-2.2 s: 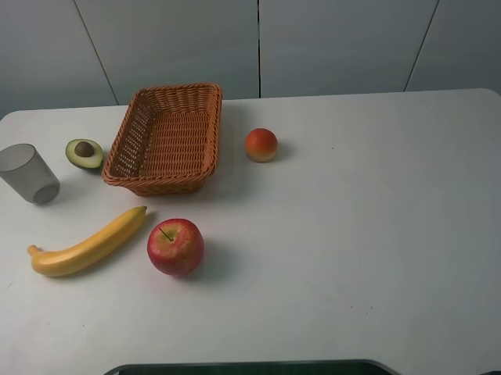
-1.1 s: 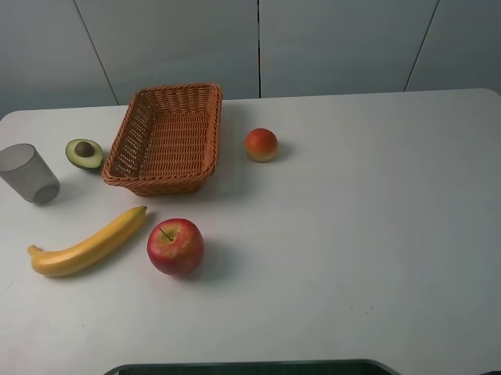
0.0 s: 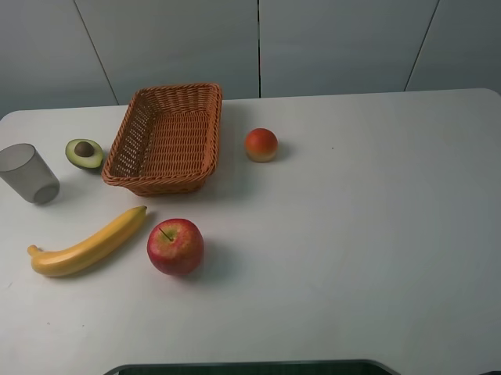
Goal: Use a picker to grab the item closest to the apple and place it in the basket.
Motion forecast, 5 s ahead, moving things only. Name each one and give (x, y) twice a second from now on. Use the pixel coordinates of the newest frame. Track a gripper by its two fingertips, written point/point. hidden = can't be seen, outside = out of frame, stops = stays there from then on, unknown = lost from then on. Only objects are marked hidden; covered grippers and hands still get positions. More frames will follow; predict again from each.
yellow banana: (90, 248) (90, 248) (90, 248) (90, 248) (90, 248) (90, 242) (89, 237) (81, 237) (63, 221) (53, 177) (54, 135)
black robot gripper: outside (49, 166)/(79, 205) (77, 203)/(100, 240) (86, 223)/(105, 259) (89, 229)/(107, 264) (90, 228)/(106, 257) (91, 227)/(106, 252) (83, 228)/(98, 253) (65, 212)/(85, 235) (53, 171)/(83, 185) (52, 127)/(90, 133)

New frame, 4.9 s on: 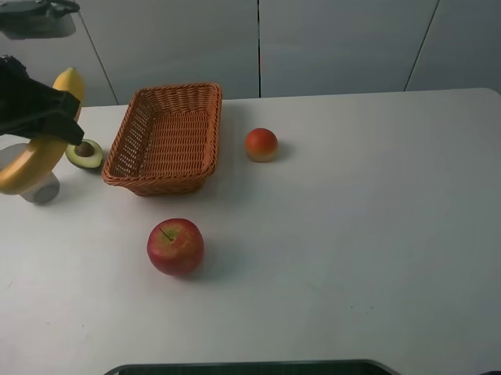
yellow banana: (44, 141) (103, 122) (154, 125) (167, 124) (185, 128) (190, 133) stops
black robot gripper: (42, 136)/(81, 144) (96, 108)/(131, 107) (145, 112)/(174, 106) (149, 114)/(182, 103) (143, 115)/(184, 100) (106, 98)/(151, 98) (23, 85)/(83, 88) outside outside outside outside

